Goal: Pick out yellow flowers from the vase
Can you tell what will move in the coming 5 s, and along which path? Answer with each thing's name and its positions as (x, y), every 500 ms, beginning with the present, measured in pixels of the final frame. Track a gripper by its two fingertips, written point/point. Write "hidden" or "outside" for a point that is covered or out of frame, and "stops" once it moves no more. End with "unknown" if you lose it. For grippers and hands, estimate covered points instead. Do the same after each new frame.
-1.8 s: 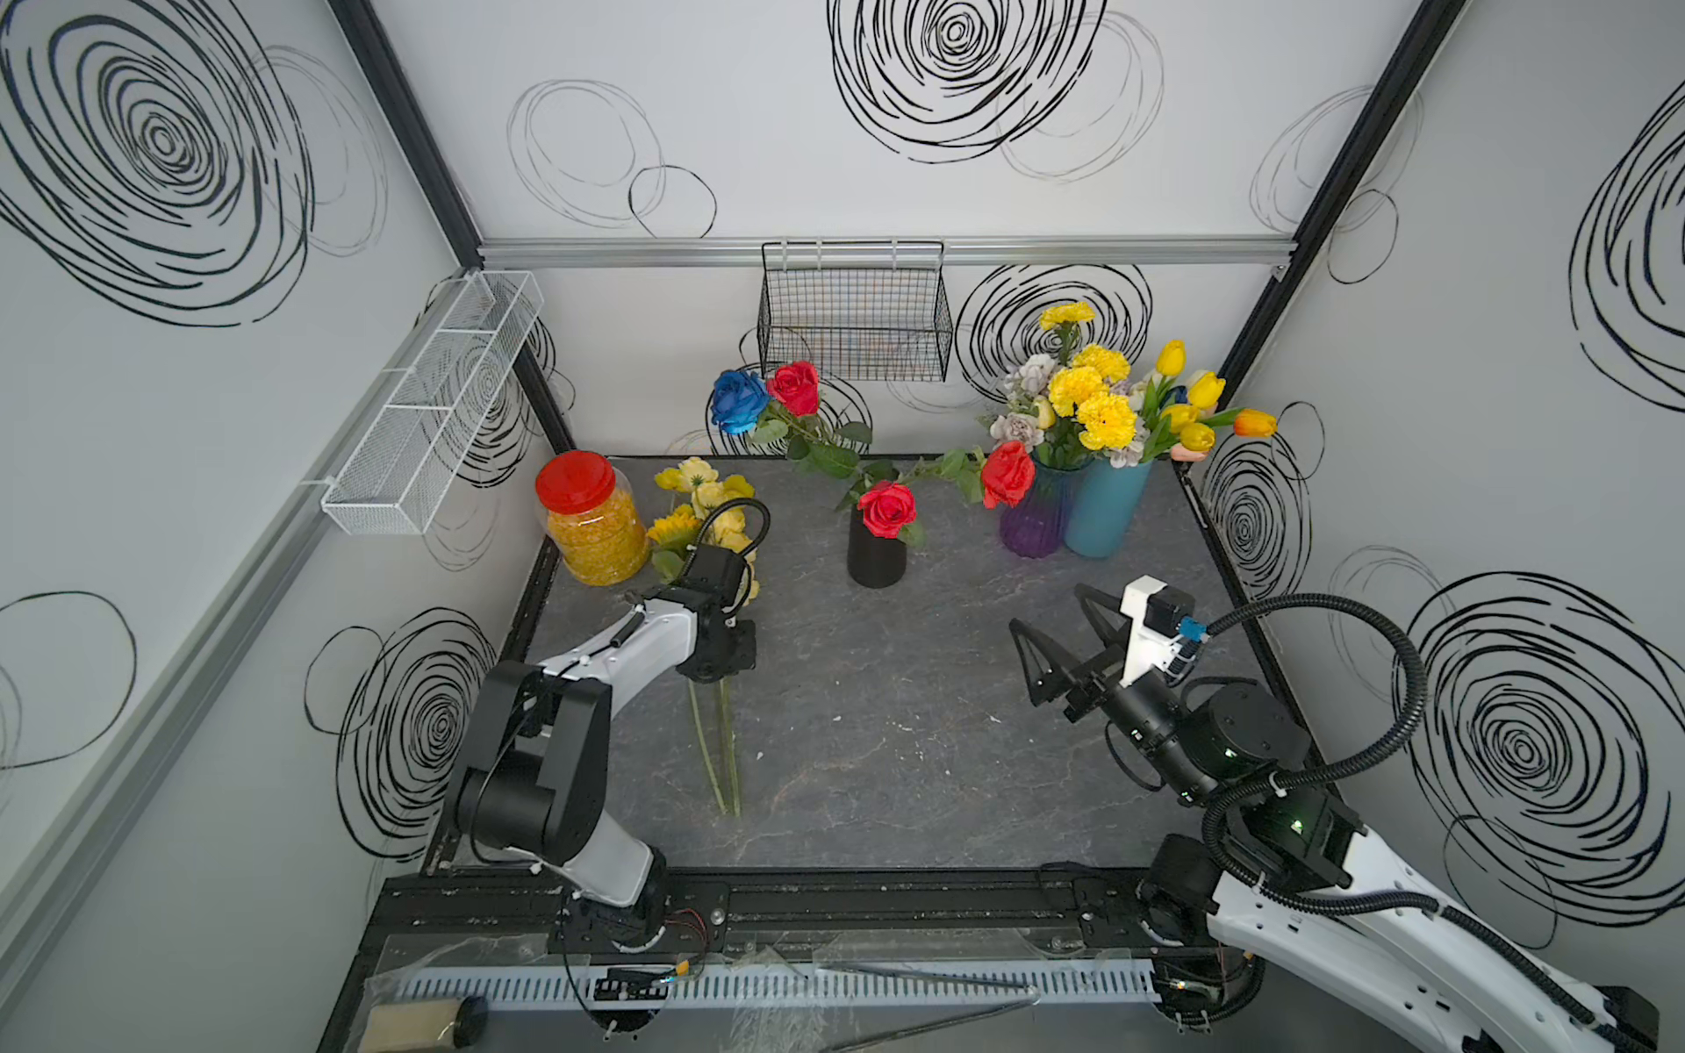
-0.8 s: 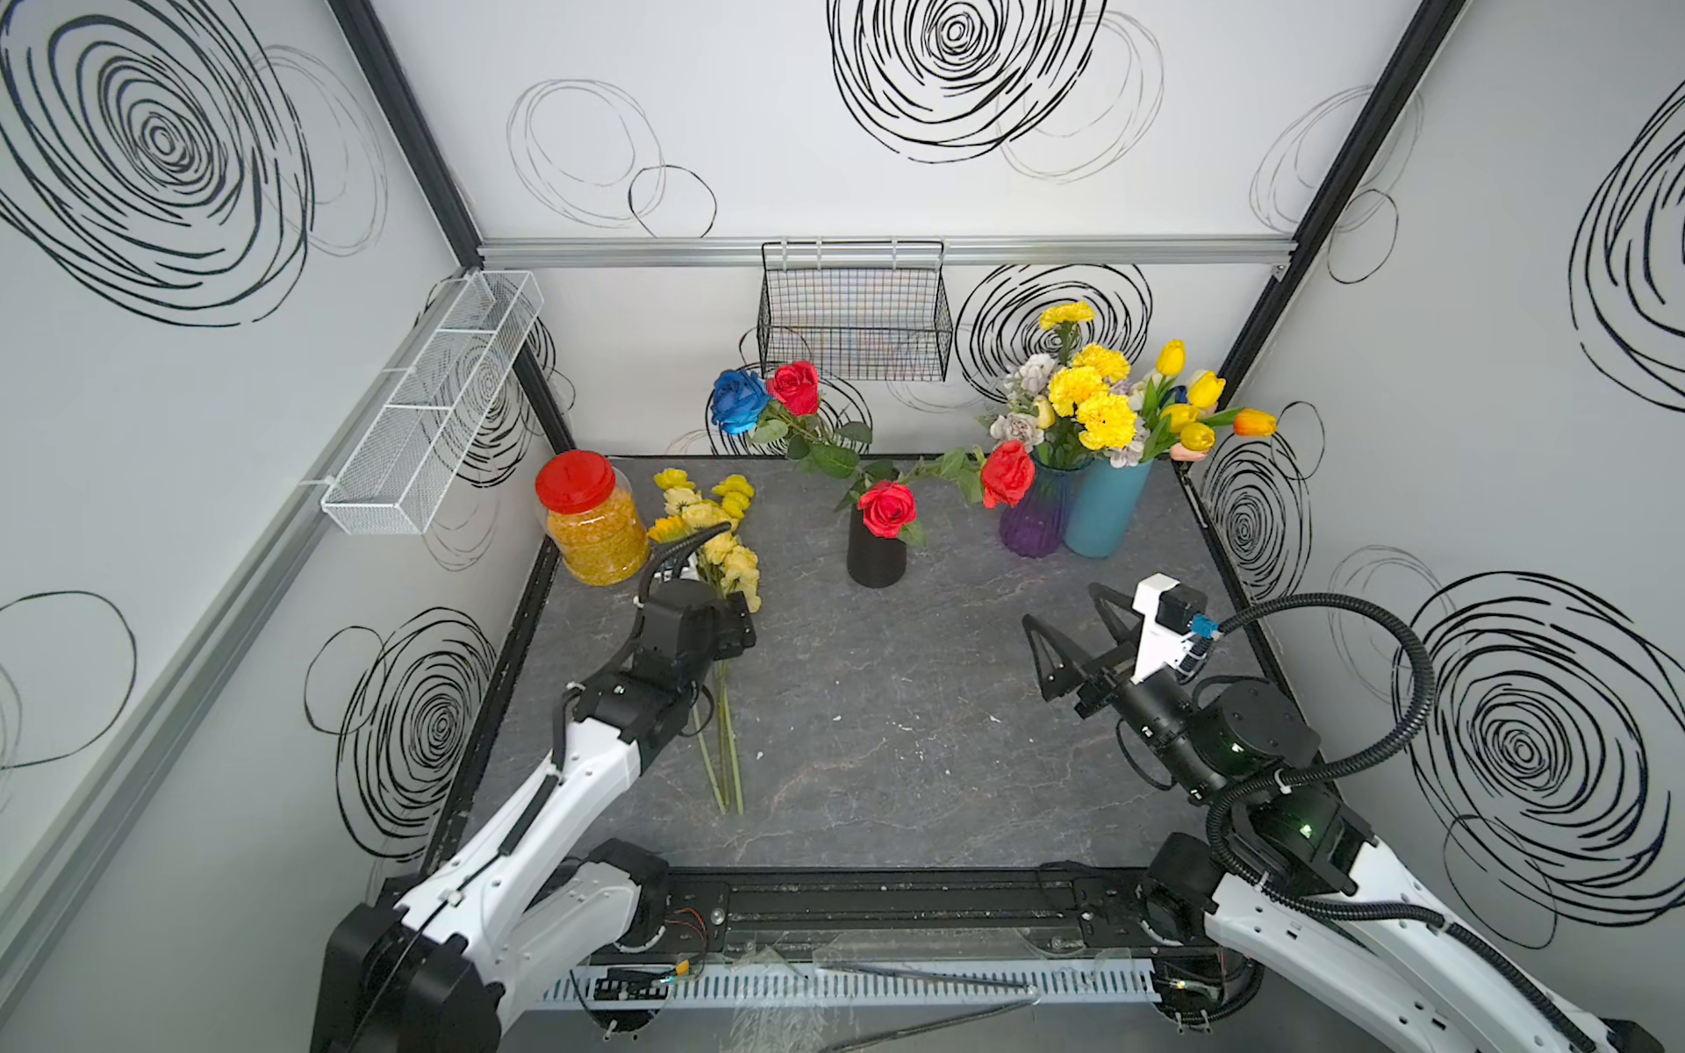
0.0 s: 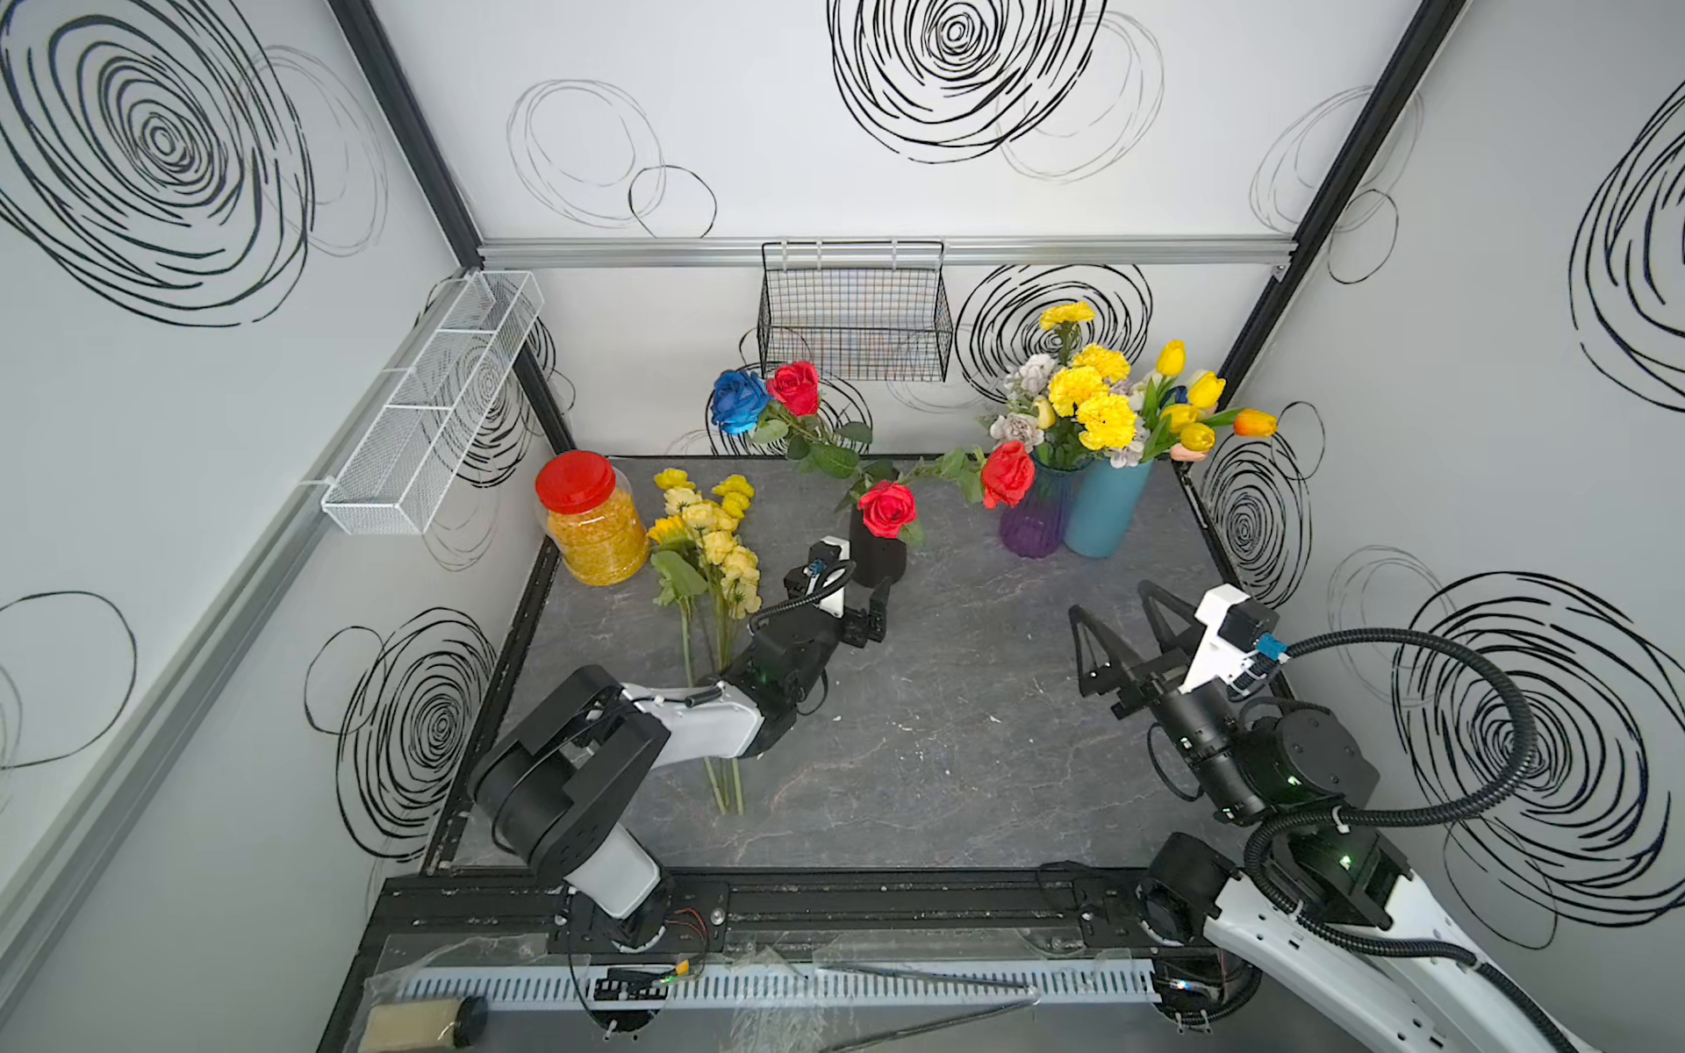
black vase with roses: (877, 540) (877, 540) (878, 538) (879, 535) (875, 530) (835, 510) (795, 492) stops
left gripper: (845, 566)/(887, 579) (850, 533)/(901, 546) (853, 514)/(906, 527) (857, 505)/(908, 518) (854, 498)/(904, 511) (814, 479)/(863, 491) (774, 461)/(821, 471) (771, 470)/(821, 478) (767, 511)/(820, 518) (745, 565)/(797, 573) (711, 616)/(761, 624)
right gripper: (1071, 608)/(1143, 584) (1077, 614)/(1146, 589) (1078, 620)/(1146, 594) (1082, 621)/(1150, 597) (1086, 621)/(1156, 599) (1091, 624)/(1162, 603) (1093, 625)/(1164, 604) (1085, 621)/(1160, 598) (1052, 622)/(1127, 597) (1025, 602)/(1093, 582) (1014, 566)/(1071, 555)

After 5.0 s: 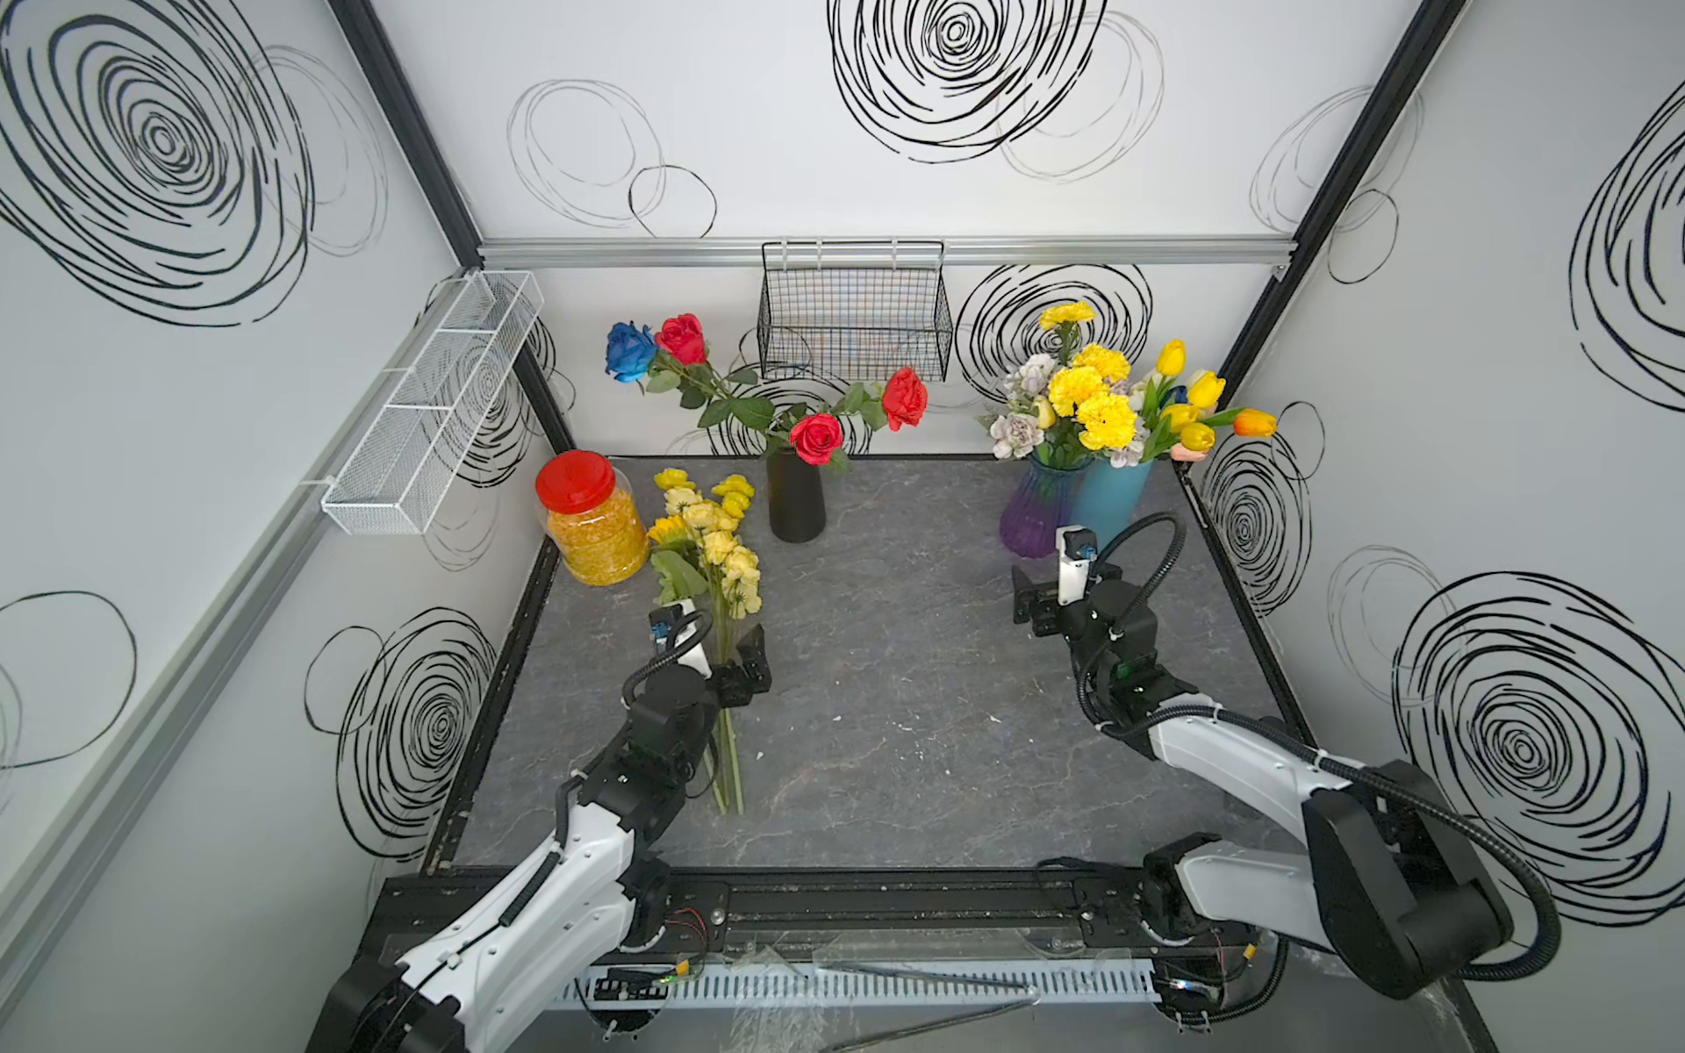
purple vase with carnations: (1040, 505) (1040, 505) (1039, 503) (1037, 500) (1037, 500) (1036, 497) (1031, 503) (1020, 519) (985, 547) (950, 575) (922, 598)
yellow carnation: (1087, 450) (1087, 450) (1091, 447) (1095, 445) (1095, 445) (1090, 440) (1090, 445) (1085, 460) (1047, 485) (1010, 509) (982, 530)
left gripper: (711, 616)/(761, 624) (729, 648)/(779, 653) stops
right gripper: (1014, 566)/(1071, 555) (1019, 534)/(1071, 526) (1019, 513)/(1071, 507) (1019, 492)/(1071, 490) (1019, 484)/(1068, 483) (1017, 476)/(1065, 476) (1014, 483)/(1061, 483) (1004, 501)/(1051, 500) (969, 532)/(1015, 524) (934, 562)/(979, 549) (907, 586)/(953, 567)

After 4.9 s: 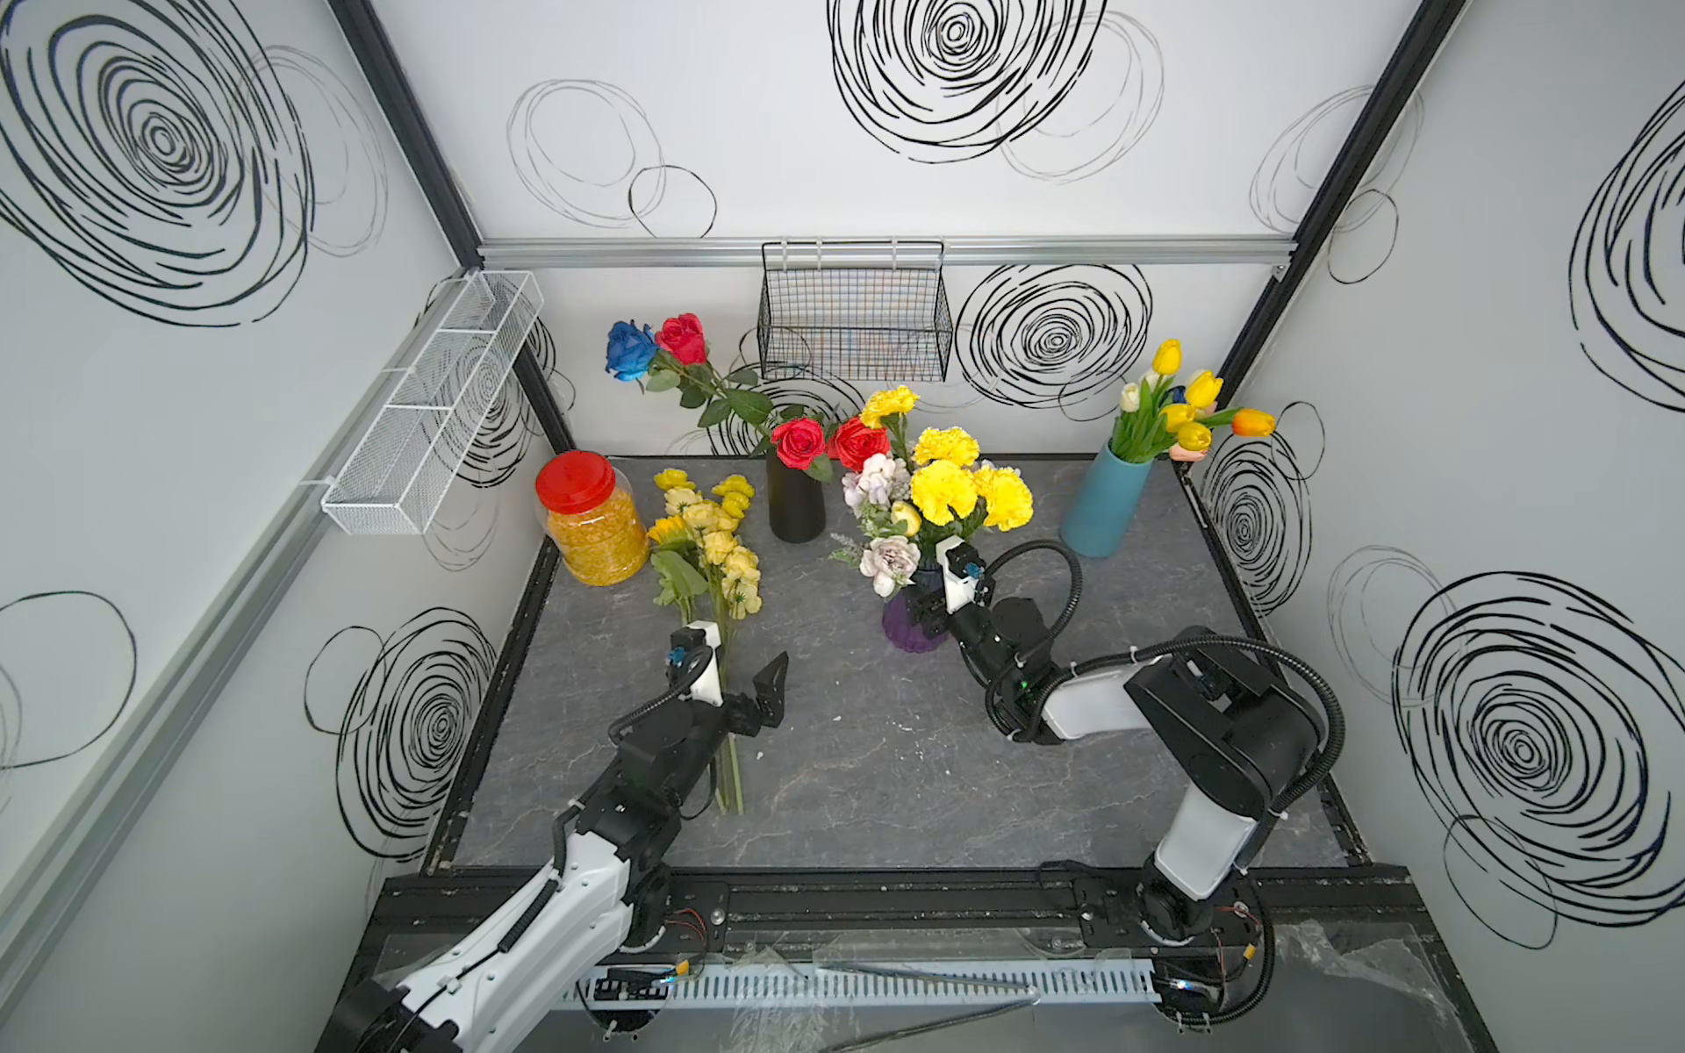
left gripper: (734, 648)/(787, 653) (738, 641)/(790, 647) (805, 631)/(856, 639) (917, 593)/(966, 602) (981, 550)/(1022, 562) (999, 523)/(1034, 539) (1003, 508)/(1040, 524) (1003, 508)/(1040, 524) (998, 511)/(1027, 526) stops
right gripper: (906, 587)/(951, 569) (918, 600)/(967, 572) (946, 614)/(1004, 586) (986, 622)/(1048, 597) (1024, 627)/(1085, 604) (1042, 629)/(1101, 610) (1035, 634)/(1090, 616) (1029, 634)/(1085, 613) (1010, 631)/(1065, 611) (1004, 611)/(1054, 594) (998, 594)/(1041, 571)

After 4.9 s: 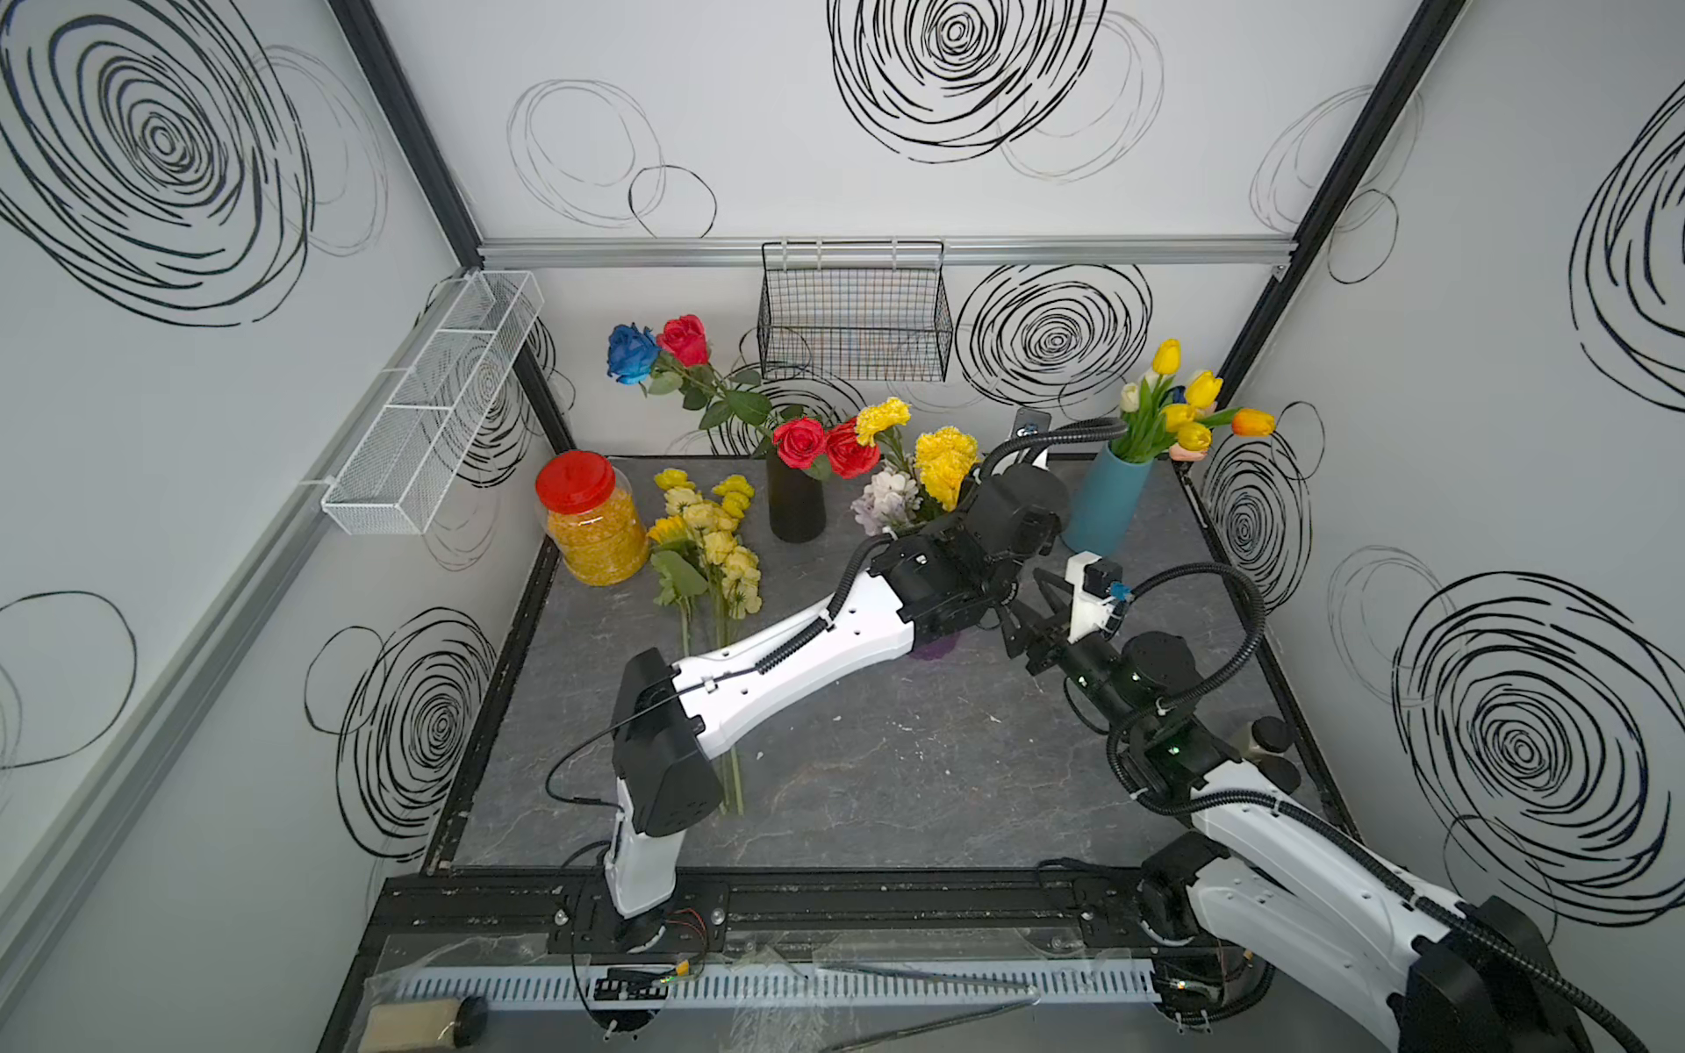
yellow carnation: hidden (990, 505) (993, 502) (995, 498) hidden hidden hidden hidden (1037, 467) (1093, 424) (1138, 420)
left gripper: (993, 508)/(1014, 519) (998, 511)/(1018, 521) (999, 499)/(1016, 508) (1007, 492)/(1017, 497) (1013, 488)/(1023, 493) (1019, 484)/(1029, 490) (1019, 484)/(1029, 490) (1019, 484)/(1029, 490) (1014, 465)/(1044, 479) (956, 475)/(999, 483) (889, 585)/(932, 594)
right gripper: (995, 592)/(1037, 569) (1008, 598)/(1054, 577) (1009, 598)/(1059, 579) (1008, 599)/(1057, 578) (993, 593)/(1034, 570) (985, 577)/(1016, 555) (979, 561)/(1003, 545) (985, 553)/(995, 545) (991, 539)/(999, 533) (1013, 502)/(1021, 497) (1028, 518)/(1036, 513)

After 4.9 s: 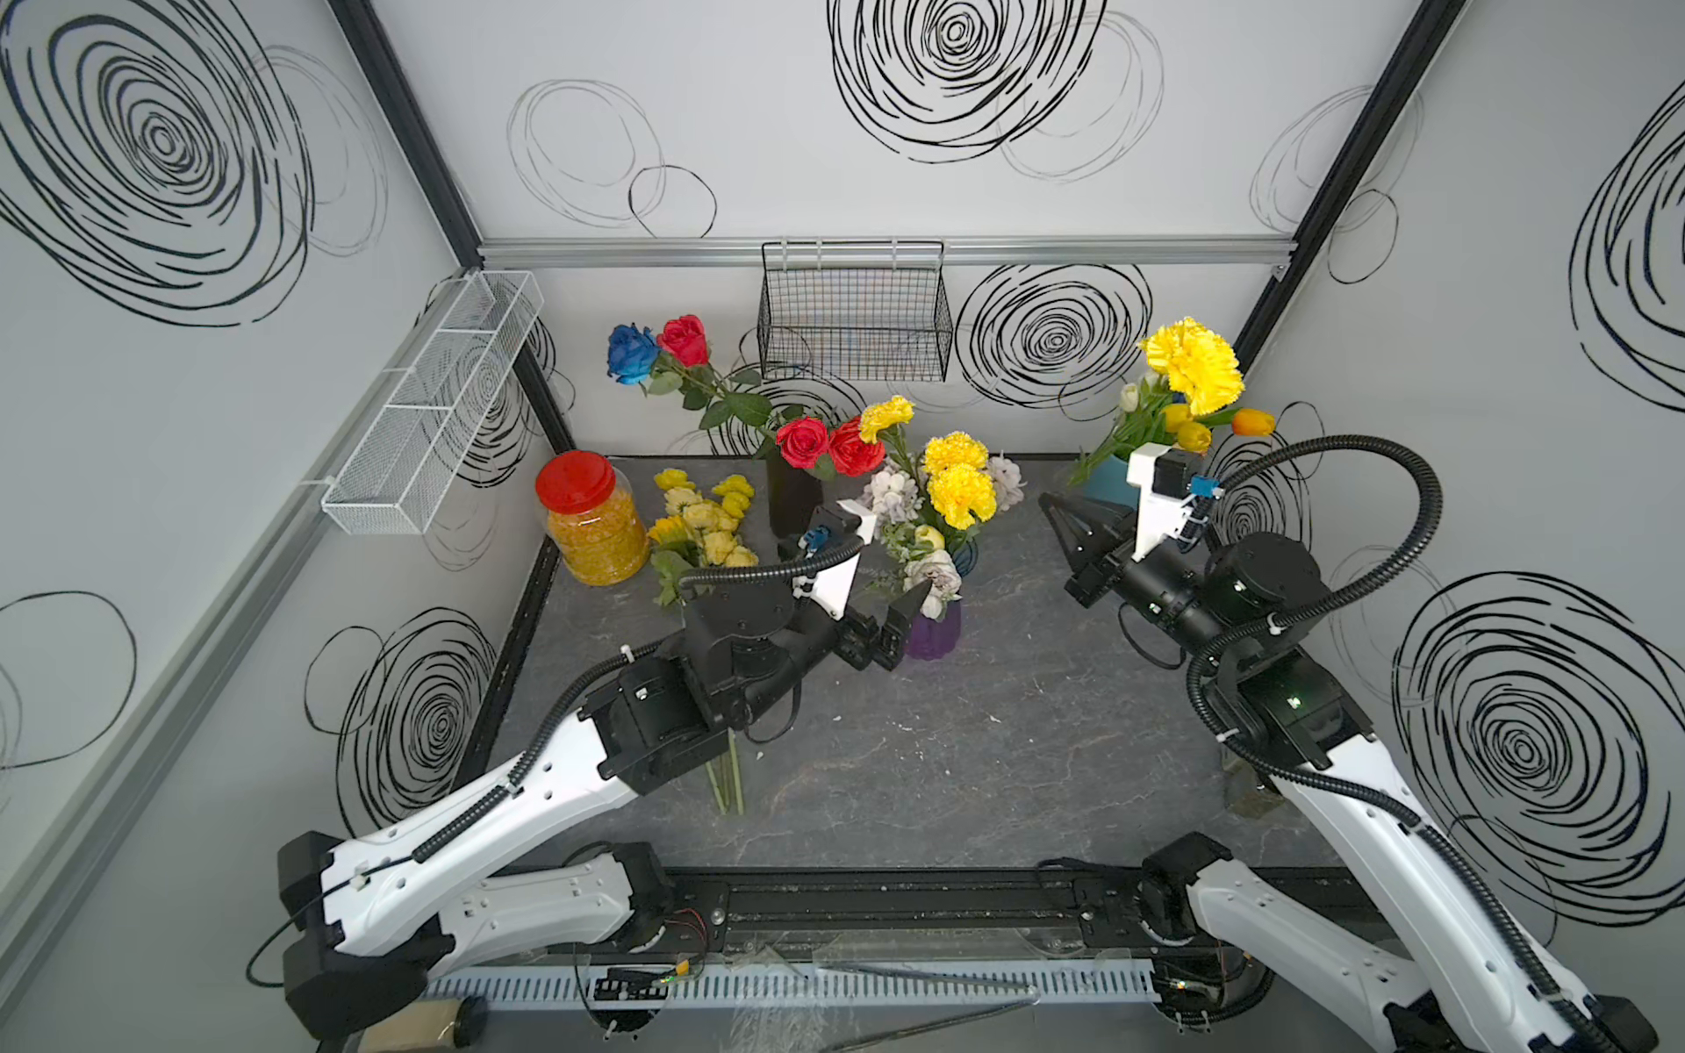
yellow carnation: (1156, 403) (1069, 491) (982, 579) (964, 590) (842, 563) (787, 596) (774, 612) (799, 630) stops
left gripper: (885, 574)/(929, 582) (908, 629)/(944, 645) (932, 684)/(958, 708) (922, 692)/(932, 703) (821, 682)/(837, 690) (779, 697)/(791, 701) (772, 700)/(783, 703) (793, 706)/(811, 709) (791, 666)/(825, 671) (944, 655)/(987, 667) (964, 613)/(1009, 626)
right gripper: (1040, 500)/(1048, 495) (982, 591)/(989, 586) (924, 682)/(929, 677) (911, 692)/(916, 682) (943, 679)/(969, 632) (957, 666)/(987, 624) (982, 660)/(1014, 620) (994, 661)/(1030, 621) (1004, 650)/(1043, 617) (1025, 639)/(1066, 612) (1038, 637)/(1080, 612)

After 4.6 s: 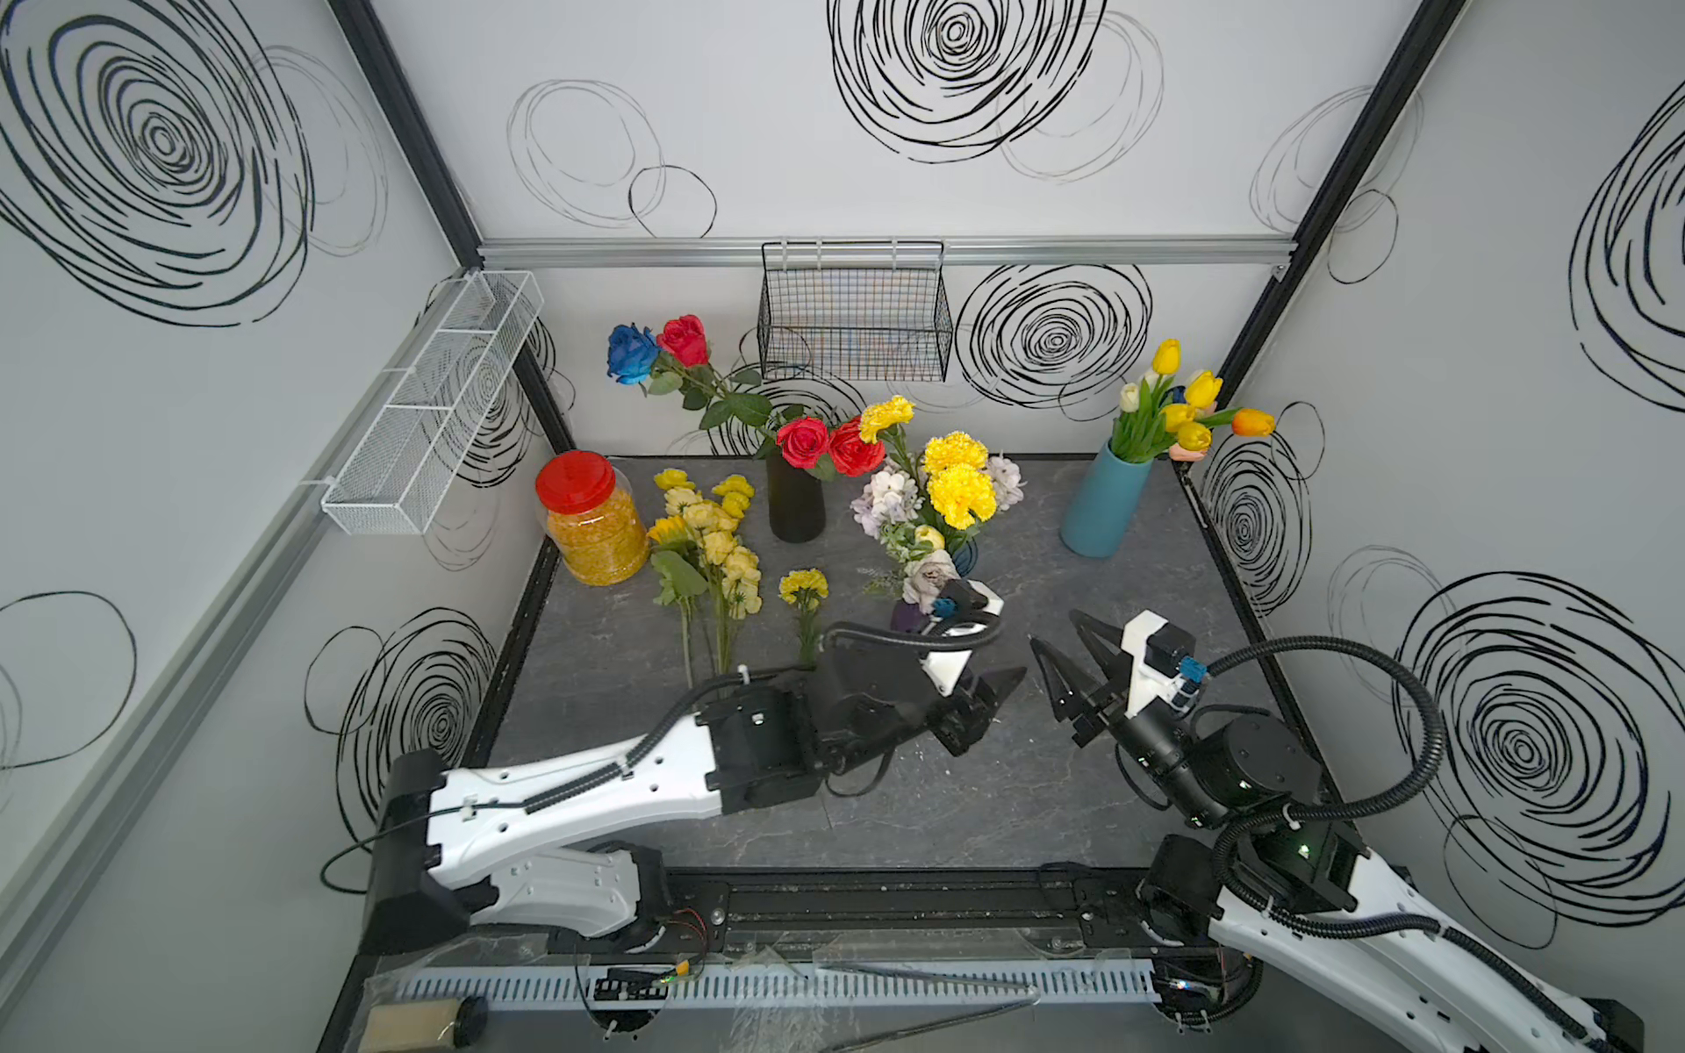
left gripper: (982, 655)/(1027, 669) (960, 603)/(1005, 615) (938, 550)/(983, 561) (929, 523)/(974, 534) (927, 513)/(974, 523) (916, 495)/(961, 503) (932, 492)/(969, 500) (956, 490)/(974, 495) stops
right gripper: (1029, 637)/(1071, 611) (1040, 637)/(1083, 612) (1051, 637)/(1094, 613) (1051, 639)/(1092, 613) (1042, 642)/(1081, 613) (1027, 642)/(1066, 613) (987, 637)/(1021, 608) (951, 608)/(977, 590) (949, 592)/(975, 575) (948, 576)/(973, 560) (949, 565)/(966, 553)

